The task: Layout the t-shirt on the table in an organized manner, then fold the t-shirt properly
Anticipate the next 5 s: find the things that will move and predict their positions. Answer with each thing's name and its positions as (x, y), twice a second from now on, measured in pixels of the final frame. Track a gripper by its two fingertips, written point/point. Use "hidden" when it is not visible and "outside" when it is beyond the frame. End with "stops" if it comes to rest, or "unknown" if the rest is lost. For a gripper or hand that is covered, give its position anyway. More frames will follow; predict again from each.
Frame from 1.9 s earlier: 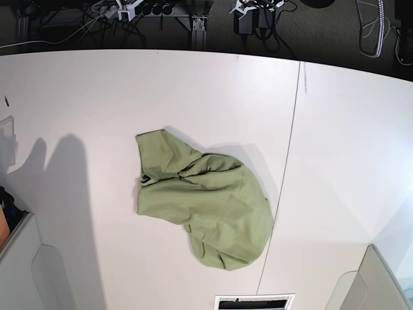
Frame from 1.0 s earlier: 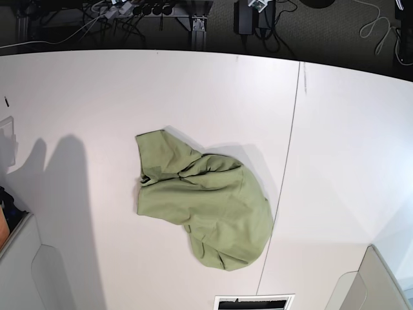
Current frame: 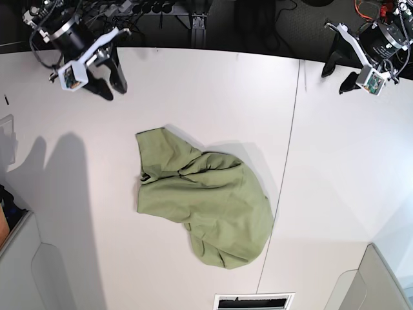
olive green t-shirt: (206, 199) (206, 199) (206, 199) (206, 200) (203, 202) (203, 195) (203, 190) (204, 190) (204, 188) (199, 183) (194, 177)
robot's left gripper: (335, 92)/(316, 78) (304, 133)/(286, 118) (285, 176)/(268, 162) (260, 207)/(242, 199) (235, 208)/(235, 207) (282, 251)/(281, 250) (275, 234)/(257, 214) (295, 192)/(276, 179) (271, 182)/(268, 180) (313, 224)/(311, 222) (288, 175)/(273, 160)
robot's right gripper: (120, 96)/(109, 102) (106, 152)/(92, 151) (148, 175)/(135, 175) (168, 172)/(168, 172) (149, 172)/(149, 172) (99, 167)/(99, 167) (107, 165)/(94, 164) (119, 173)/(104, 172) (126, 163)/(125, 163) (84, 172)/(83, 172) (94, 164)/(71, 160)

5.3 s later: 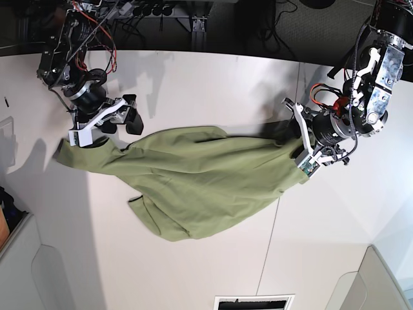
olive green t-shirt: (191, 174) (192, 173) (195, 175) (201, 179) (209, 176) (258, 178) (228, 171) (225, 172) (186, 149) (160, 137) (160, 137)
robot's left gripper: (286, 156)/(271, 141) (257, 153)/(245, 131) (261, 227)/(246, 215) (245, 211)/(244, 210) (264, 191)/(263, 190) (308, 188)/(299, 183) (269, 181)/(260, 176) (261, 180)/(252, 174) (265, 188)/(257, 182) (258, 194)/(249, 188) (256, 177)/(248, 168)
robot's right gripper: (131, 139)/(109, 135) (123, 137)/(100, 133) (123, 160)/(101, 153) (150, 160)/(136, 158) (143, 155)/(143, 155) (98, 133)/(98, 133) (152, 158)/(134, 158) (162, 165)/(161, 165) (111, 143)/(110, 143) (86, 129)/(83, 128) (90, 147)/(78, 147)

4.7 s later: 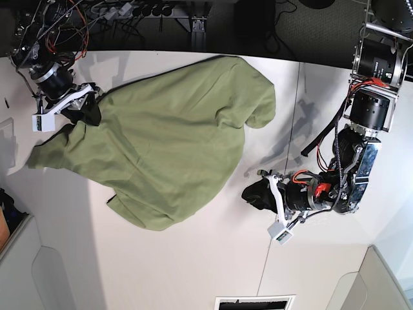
olive green t-shirt: (160, 137) (159, 137) (154, 134) (137, 134) (146, 134) (146, 134) (150, 136) (158, 142) (167, 147) (150, 146) (127, 143)
robot's left gripper: (248, 199)/(240, 191) (255, 156)/(247, 147) (219, 116)/(213, 105) (189, 119)/(183, 106) (233, 147)/(225, 135) (257, 113)/(249, 101) (234, 98)/(227, 86) (278, 125)/(277, 124) (343, 167)/(342, 166) (380, 183)/(370, 178) (338, 159)/(329, 152)
robot's right gripper: (93, 130)/(81, 128) (93, 153)/(80, 153) (143, 140)/(143, 140) (120, 141)/(120, 141) (134, 144)/(129, 144) (134, 162)/(127, 161) (149, 158)/(142, 159) (128, 153)/(123, 153) (129, 152)/(118, 153) (100, 155)/(86, 153) (80, 180)/(64, 176)

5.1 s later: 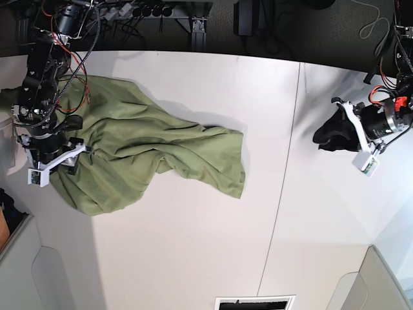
olive green t-shirt: (123, 142) (127, 143) (185, 139) (194, 141) (194, 141) (191, 142) (185, 154) (185, 154) (185, 154) (185, 154) (190, 141)
robot's left gripper: (321, 148)/(313, 141) (259, 134)/(250, 125) (281, 159)/(272, 151) (274, 163)/(266, 155) (254, 151)/(246, 142) (259, 130)/(251, 121) (296, 169)/(288, 164) (310, 201)/(301, 198) (281, 161)/(275, 157) (283, 147)/(275, 142) (284, 151)/(276, 146)
robot's right gripper: (70, 178)/(54, 173) (65, 162)/(52, 157) (148, 156)/(135, 152) (135, 174)/(120, 171) (136, 185)/(123, 181) (106, 182)/(105, 182) (66, 189)/(65, 189) (75, 190)/(56, 186) (104, 199)/(86, 195) (116, 175)/(102, 172) (116, 142)/(116, 142)

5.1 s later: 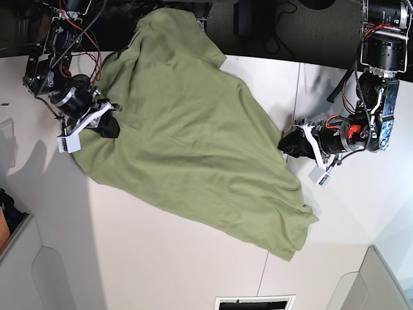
olive green t-shirt: (191, 138) (191, 141) (190, 141) (191, 141) (197, 142) (210, 142) (210, 142) (210, 142) (210, 142) (205, 143) (186, 142)
robot's left gripper: (285, 153)/(277, 148) (301, 165)/(294, 160) (288, 171)/(280, 164) (262, 134)/(255, 127) (262, 132)/(255, 125) (264, 131)/(256, 125) stops
robot's right gripper: (114, 141)/(114, 141) (109, 179)/(95, 178) (80, 175)/(67, 173) (87, 167)/(80, 166) (128, 186)/(127, 186) (207, 137)/(184, 154) (169, 178)/(144, 185) (190, 161)/(167, 169) (196, 174)/(190, 176) (164, 200)/(163, 200) (75, 202)/(55, 203)

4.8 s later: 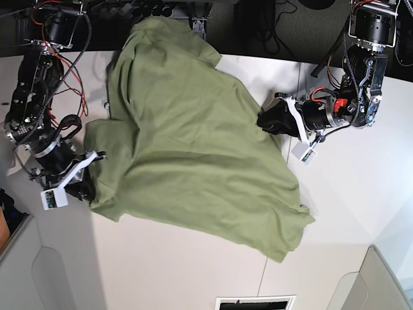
olive green t-shirt: (192, 146) (178, 136) (177, 136) (171, 137) (168, 138) (167, 138) (171, 137) (153, 121) (148, 118) stops
robot's left gripper: (264, 128)/(257, 122) (264, 128)/(256, 122) (274, 140)/(266, 133) (305, 169)/(293, 162) (290, 185)/(277, 182) (247, 175)/(234, 170) (270, 203)/(268, 202) (141, 145)/(138, 137) (148, 188)/(135, 169) (134, 112)/(129, 91) (169, 167)/(160, 149)
robot's right gripper: (93, 203)/(91, 204) (94, 196)/(71, 195) (157, 165)/(157, 165) (121, 138)/(121, 138) (95, 143)/(95, 143) (118, 142)/(112, 142) (120, 141)/(114, 141) (120, 141)/(114, 141) (123, 143)/(114, 143) (127, 144)/(118, 144) (128, 144)/(119, 144)

